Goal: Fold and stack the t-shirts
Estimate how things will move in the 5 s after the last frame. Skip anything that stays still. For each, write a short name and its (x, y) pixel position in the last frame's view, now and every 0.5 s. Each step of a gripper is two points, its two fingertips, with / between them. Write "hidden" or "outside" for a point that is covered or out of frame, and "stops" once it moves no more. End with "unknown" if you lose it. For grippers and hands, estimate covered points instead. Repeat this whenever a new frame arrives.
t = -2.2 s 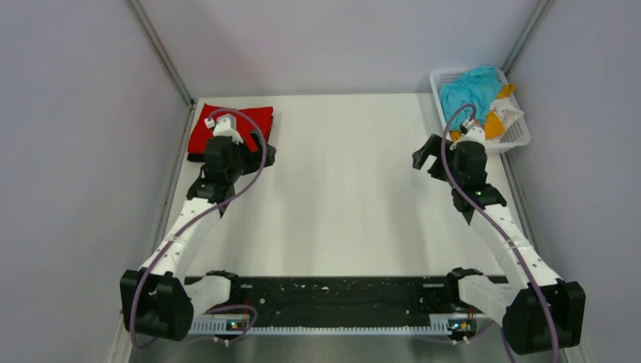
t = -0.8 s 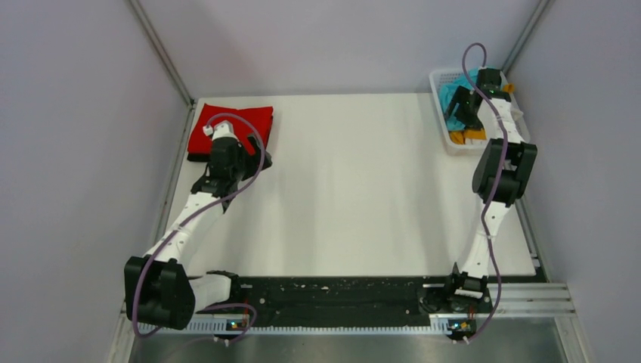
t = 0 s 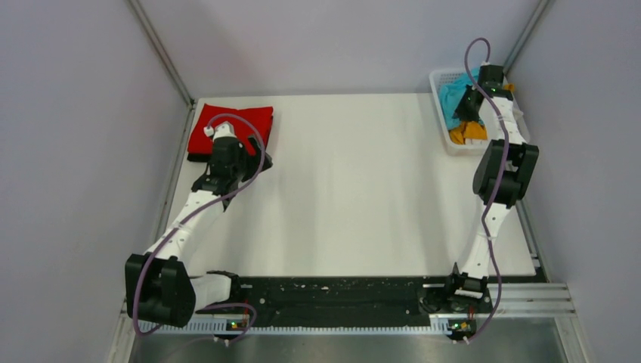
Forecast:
turquoise t-shirt: (468, 94) (462, 75) (372, 92) (320, 152) (325, 178) (326, 178) (328, 178) (329, 173) (349, 171) (340, 116) (330, 101)
robot's left gripper: (245, 170)/(269, 157) (243, 166)/(267, 154) (235, 165)/(260, 153) (225, 181)/(250, 166) (241, 207)/(265, 193) (269, 221)/(284, 210) (281, 211)/(281, 211) (278, 196)/(278, 196) (254, 157)/(254, 157) (244, 69)/(244, 69) (221, 30)/(221, 30)
robot's right gripper: (454, 118)/(455, 118) (463, 63)/(463, 64) (354, 45)/(354, 44) (386, 146)/(404, 151) (406, 168)/(434, 176) (359, 200)/(382, 198) (357, 199)/(374, 198) (380, 197)/(381, 197) (418, 168)/(419, 168) (419, 84)/(420, 84) (440, 56)/(440, 56)

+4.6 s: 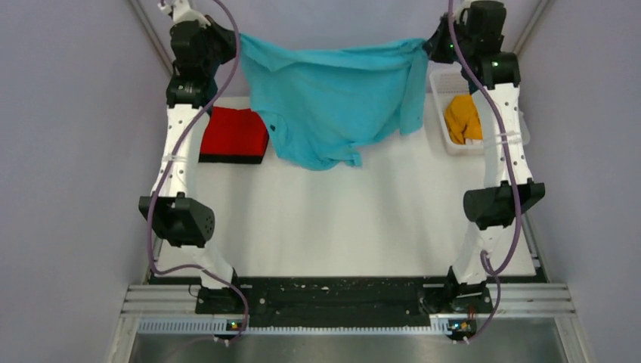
turquoise t-shirt: (333, 95) (329, 104) (345, 160) (349, 173) (349, 177) (351, 195) (351, 195) (351, 195) (343, 198) stops
robot's left gripper: (235, 33)/(235, 33) (231, 76)/(231, 76) (237, 205)/(259, 187) (260, 195)/(280, 180) (271, 212)/(291, 197) (265, 274)/(286, 253) (286, 182)/(308, 169) (288, 164)/(309, 153) (274, 176)/(295, 165) stops
robot's right gripper: (425, 46)/(426, 46) (434, 97)/(435, 97) (424, 191)/(455, 196) (392, 207)/(417, 216) (389, 198)/(415, 206) (406, 212)/(434, 221) (406, 164)/(434, 170) (405, 151)/(433, 152) (409, 152)/(431, 148) (422, 161)/(423, 160) (418, 161)/(419, 161)

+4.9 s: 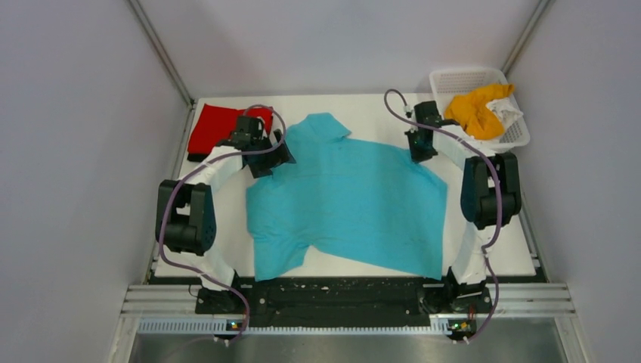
turquoise t-shirt: (343, 200) (337, 202) (331, 206) (330, 206) (330, 206) (330, 206) (332, 205) (339, 202) (342, 199) (344, 197) (345, 194)
robot's left gripper: (272, 172)/(294, 161) (273, 177)/(295, 166) (273, 179)/(295, 167) (276, 187)/(298, 175) (277, 188)/(298, 177) (277, 188)/(298, 177) (277, 187)/(298, 175) (277, 185)/(298, 173) (278, 182)/(299, 170) (288, 156)/(308, 145) (301, 141)/(319, 130)
robot's right gripper: (417, 162)/(417, 161) (392, 174)/(392, 174) (347, 202)/(374, 196) (369, 188)/(392, 188) (375, 188)/(388, 188) (379, 191)/(389, 191) (392, 190)/(392, 190) (432, 151)/(432, 151) (428, 140)/(454, 139) (395, 158)/(423, 160) (402, 154)/(428, 160)

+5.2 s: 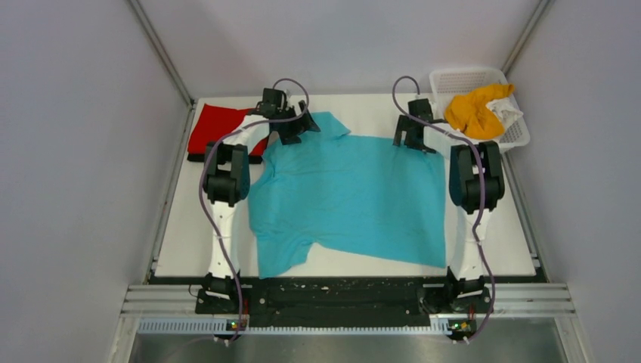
turquoise t-shirt: (346, 193) (348, 186) (349, 185) (349, 185) (349, 185) (349, 185) (349, 184) (350, 183) (351, 180) (351, 171) (350, 164)
robot's left gripper: (301, 141)/(319, 130) (297, 134)/(315, 122) (291, 124)/(313, 116) (272, 239)/(299, 233) (267, 272)/(283, 266) (285, 267)/(285, 267) (287, 262)/(287, 262) (291, 252)/(291, 252) (297, 222)/(297, 222) (297, 176)/(297, 176) (296, 152)/(296, 152)
robot's right gripper: (400, 145)/(425, 150) (397, 135)/(422, 138) (386, 132)/(415, 133) (420, 176)/(449, 189) (426, 202)/(453, 218) (434, 210)/(459, 230) (434, 237)/(445, 250) (437, 240)/(438, 240) (439, 227)/(439, 227) (437, 199)/(437, 199) (441, 179)/(441, 180)

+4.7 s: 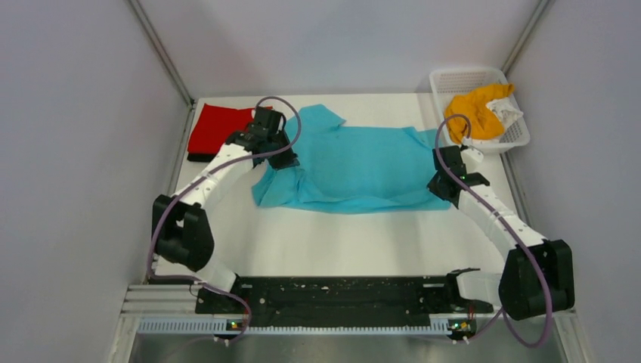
turquoise t-shirt: (351, 165) (350, 162) (350, 163) (348, 165) (344, 190) (343, 210) stops
robot's left gripper: (297, 163)/(297, 163) (295, 147)/(295, 147) (281, 155)/(304, 144) (281, 188)/(302, 176) (270, 220)/(290, 204) (263, 254)/(280, 234) (273, 232)/(292, 214) (291, 227)/(313, 213) (288, 232)/(310, 218) (290, 231)/(312, 218) (301, 209)/(323, 196)
robot's right gripper: (438, 188)/(439, 188) (440, 175)/(440, 176) (423, 162)/(447, 176) (396, 180)/(421, 191) (402, 208)/(426, 221) (404, 228)/(428, 243) (404, 216)/(428, 230) (409, 212)/(434, 227) (411, 213)/(437, 228) stops

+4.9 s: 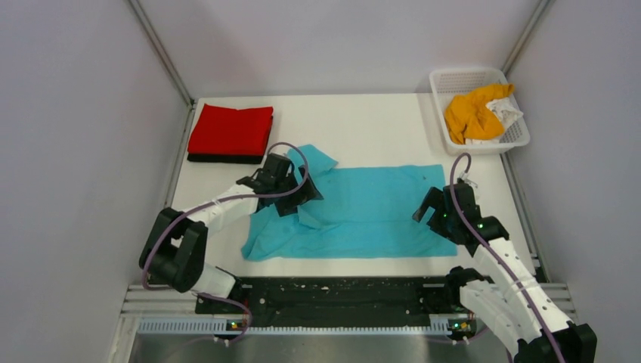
robot's left gripper: (300, 210)/(322, 198) (319, 179)/(341, 170) (299, 192)/(323, 185) (311, 217)/(335, 210) (335, 188)/(359, 182) (298, 135)/(323, 130) (298, 139)/(317, 140) (306, 146)/(307, 146) (303, 148)/(303, 148) (304, 143)/(304, 143) (302, 151)/(302, 151)
robot's right gripper: (415, 215)/(441, 230) (417, 215)/(443, 230) (416, 213)/(443, 227) (416, 213)/(442, 227) (418, 210)/(446, 224) (420, 189)/(447, 202) (421, 190)/(449, 202) (422, 190)/(450, 202) (424, 166)/(450, 178) (422, 160)/(444, 169) (432, 170)/(439, 173)

